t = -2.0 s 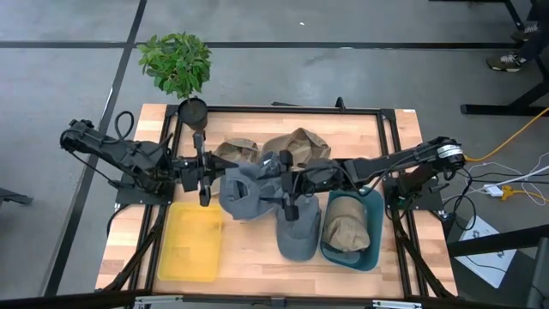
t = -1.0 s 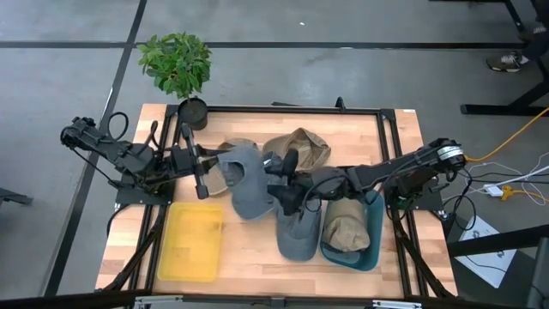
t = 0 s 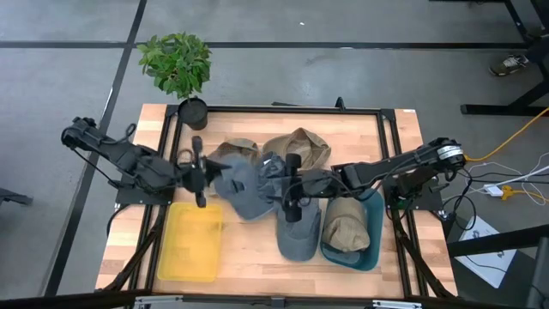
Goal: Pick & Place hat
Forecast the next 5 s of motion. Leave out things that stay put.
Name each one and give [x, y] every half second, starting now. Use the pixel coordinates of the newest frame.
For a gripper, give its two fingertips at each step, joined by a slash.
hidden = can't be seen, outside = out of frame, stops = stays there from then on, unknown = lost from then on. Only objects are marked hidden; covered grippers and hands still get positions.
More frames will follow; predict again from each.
blue-gray baseball cap: [241, 184] [243, 198] [249, 196] [255, 193] [261, 191] [263, 198] [264, 206] [267, 208] [268, 210] [266, 209] [263, 209]
robot's left gripper: [232, 168]/[232, 169] [246, 175]/[246, 175] [249, 172]/[249, 173] [247, 176]/[247, 184] [229, 167]/[229, 181] [237, 183]/[234, 197] [251, 199]/[246, 208] [259, 201]/[256, 210] [260, 208]/[257, 215] [264, 204]/[262, 208] [256, 210]/[256, 210]
robot's right gripper: [267, 196]/[268, 178] [264, 197]/[266, 180] [264, 192]/[265, 180] [276, 169]/[276, 168] [277, 171]/[277, 171] [268, 191]/[268, 191] [267, 191]/[267, 191] [266, 188]/[266, 188] [265, 175]/[265, 174] [267, 190]/[267, 190] [274, 192]/[273, 188]

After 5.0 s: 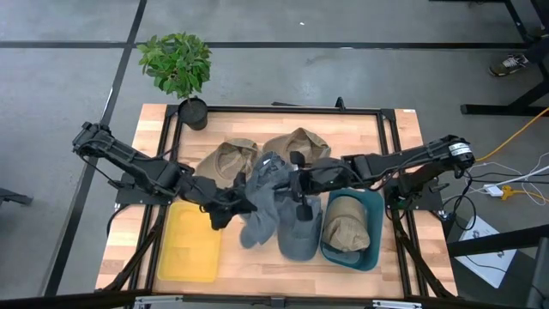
blue-gray baseball cap: [263, 209] [256, 197] [262, 166] [260, 161] [260, 164] [261, 177] [259, 184] [260, 187] stops
robot's left gripper: [256, 210]/[256, 210] [245, 188]/[245, 188] [254, 156]/[254, 157] [251, 151]/[251, 151] [257, 156]/[257, 156] [249, 182]/[249, 183] [232, 176]/[231, 181] [241, 195]/[236, 202] [250, 200]/[246, 202] [246, 191]/[241, 191] [249, 181]/[239, 184]
robot's right gripper: [274, 192]/[273, 188] [274, 201]/[274, 186] [265, 189]/[269, 177] [260, 173]/[266, 161] [261, 165]/[267, 154] [267, 171]/[267, 170] [275, 175]/[275, 175] [272, 180]/[272, 180] [271, 178]/[271, 178] [270, 180]/[270, 180] [268, 190]/[268, 190]

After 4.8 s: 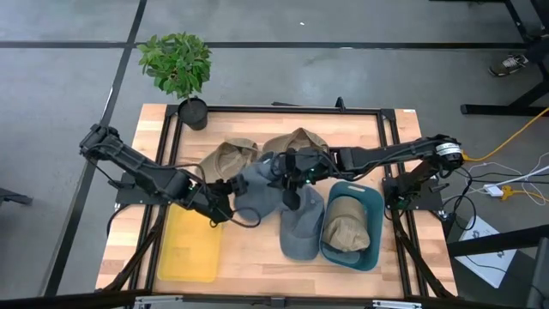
robot's left gripper: [248, 183]/[239, 186] [248, 187]/[238, 186] [249, 192]/[239, 187] [254, 198]/[250, 198] [249, 198]/[248, 198] [241, 171]/[241, 172] [244, 162]/[244, 163] [246, 162]/[245, 163] [239, 161]/[239, 162] [247, 162]/[247, 163] [247, 168]/[247, 169]
robot's right gripper: [268, 185]/[268, 185] [269, 191]/[269, 191] [268, 194]/[268, 194] [267, 191]/[266, 191] [275, 186]/[275, 181] [277, 197]/[276, 187] [286, 204]/[285, 194] [297, 204]/[296, 196] [297, 194]/[299, 186] [286, 203]/[287, 195] [285, 203]/[285, 195]

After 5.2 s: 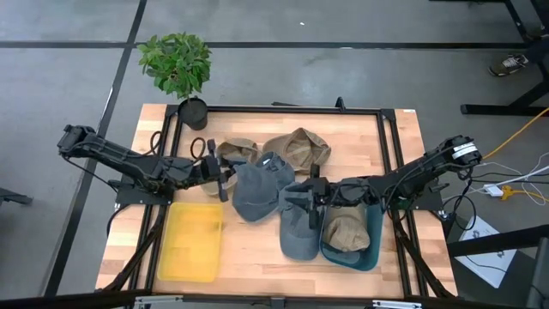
blue-gray baseball cap: [256, 186] [253, 189] [232, 204] [206, 222] [179, 239] [180, 239] [183, 241] [186, 242] [187, 240] [188, 238] [190, 237]
robot's left gripper: [246, 164]/[247, 165] [250, 169]/[250, 170] [233, 206]/[233, 208] [197, 232]/[196, 232] [178, 237]/[177, 237] [184, 241]/[183, 242] [192, 239]/[191, 240] [189, 242]/[188, 242] [183, 242]/[182, 242] [190, 236]/[185, 238] [195, 235]/[184, 238]

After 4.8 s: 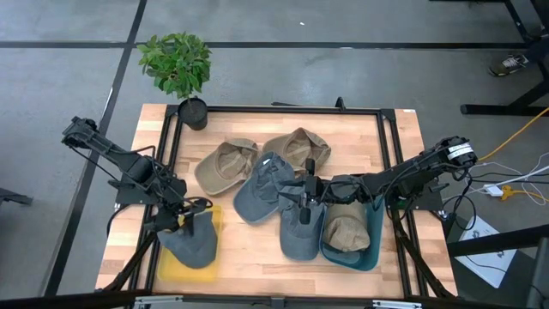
blue-gray baseball cap: [189, 238] [192, 235] [196, 219] [195, 222] [194, 224] [194, 227] [189, 227] [189, 227] [189, 227] [189, 230] [187, 244]
robot's left gripper: [192, 236]/[184, 239] [205, 223]/[195, 228] [201, 207]/[193, 216] [205, 201]/[198, 211] [196, 212]/[187, 220] [192, 212]/[185, 218] [184, 213]/[183, 214] [200, 224]/[200, 225] [214, 190]/[214, 190] [198, 201]/[198, 201] [201, 231]/[201, 231]

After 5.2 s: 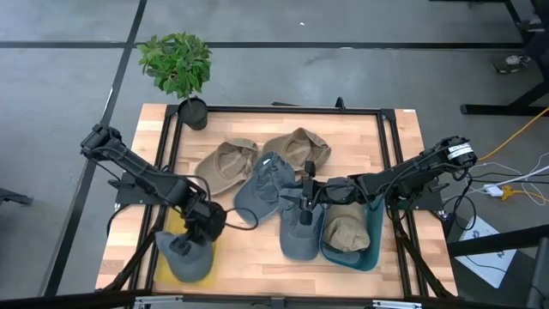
blue-gray baseball cap: [301, 221] [301, 221] [301, 221] [301, 221] [301, 221] [300, 222] [299, 223] [298, 224] [296, 215] [292, 210] [292, 208]
robot's left gripper: [203, 245]/[203, 245] [221, 216]/[221, 216] [235, 193]/[234, 195] [249, 179]/[249, 191] [256, 177]/[256, 190] [258, 177]/[258, 190] [258, 177]/[258, 190] [258, 177]/[258, 190] [258, 177]/[258, 190] [278, 175]/[279, 190] [286, 178]/[286, 192]
robot's right gripper: [280, 196]/[281, 187] [281, 196]/[282, 188] [286, 201]/[287, 194] [298, 196]/[300, 188] [307, 198]/[312, 185] [311, 203]/[316, 190] [311, 206]/[313, 197] [309, 199]/[310, 199] [297, 189]/[297, 188] [293, 183]/[293, 183] [291, 183]/[291, 183]

